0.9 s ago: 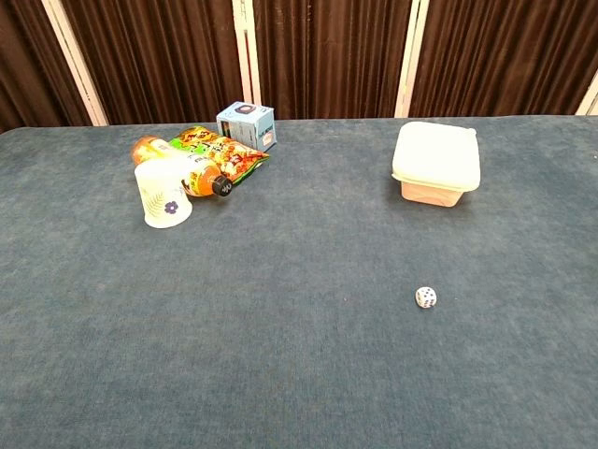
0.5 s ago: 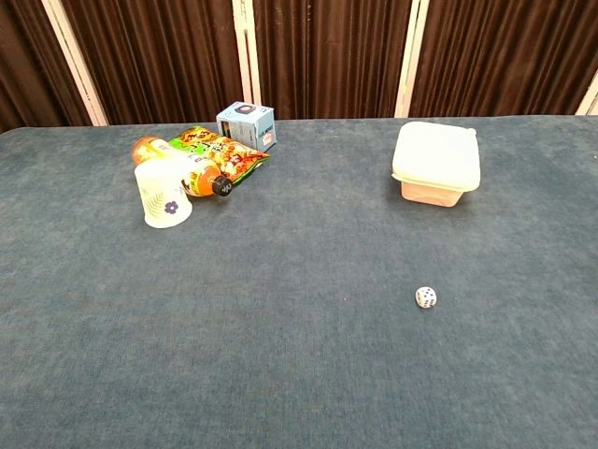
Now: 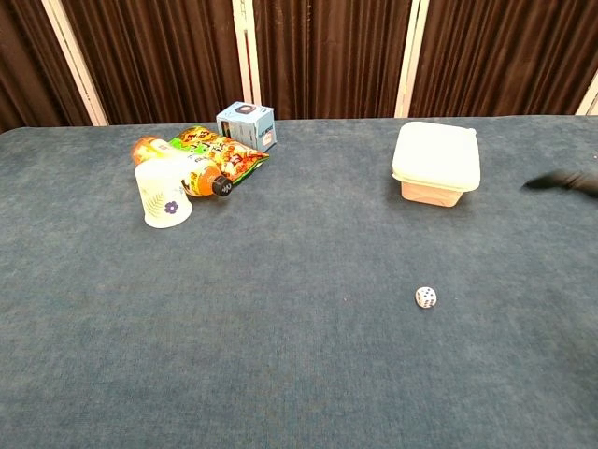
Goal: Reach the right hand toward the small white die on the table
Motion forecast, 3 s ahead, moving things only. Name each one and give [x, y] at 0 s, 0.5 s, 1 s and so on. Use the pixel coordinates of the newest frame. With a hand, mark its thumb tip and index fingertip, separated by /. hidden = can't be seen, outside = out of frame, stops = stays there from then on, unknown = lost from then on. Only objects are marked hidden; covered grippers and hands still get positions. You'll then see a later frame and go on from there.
five-fingered robot hand: [596, 254]/[524, 185] [516, 328]/[440, 264] [505, 341]/[431, 278] [501, 352]/[427, 291] [505, 357]/[429, 296] outside outside

